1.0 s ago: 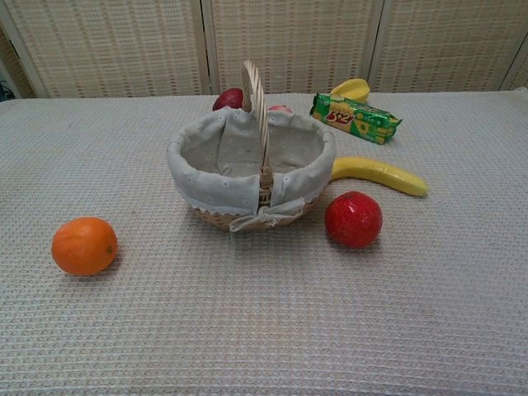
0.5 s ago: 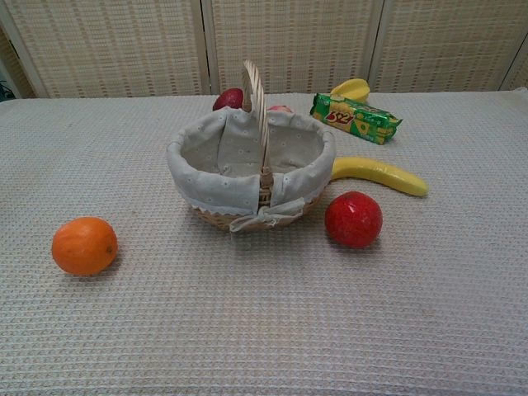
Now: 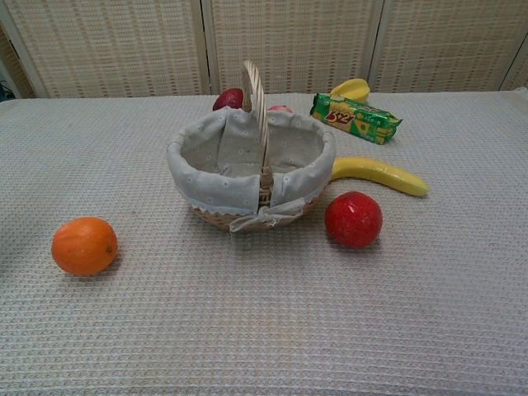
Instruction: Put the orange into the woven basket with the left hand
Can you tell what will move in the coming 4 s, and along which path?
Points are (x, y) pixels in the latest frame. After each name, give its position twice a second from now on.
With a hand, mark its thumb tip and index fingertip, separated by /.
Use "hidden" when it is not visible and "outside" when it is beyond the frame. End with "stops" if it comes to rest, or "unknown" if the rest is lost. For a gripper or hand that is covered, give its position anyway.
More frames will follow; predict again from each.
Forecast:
orange: (85, 246) (85, 246) (85, 246) (88, 230) (72, 183) (89, 112) (177, 96) (200, 135) (223, 175)
left robot hand: outside (31, 262)/(83, 187) (72, 272)/(120, 200) (94, 254)/(127, 202) (86, 204)/(107, 171) (106, 137)/(125, 99) (190, 120)/(210, 75) (203, 144)/(231, 69) (194, 138)/(224, 61)

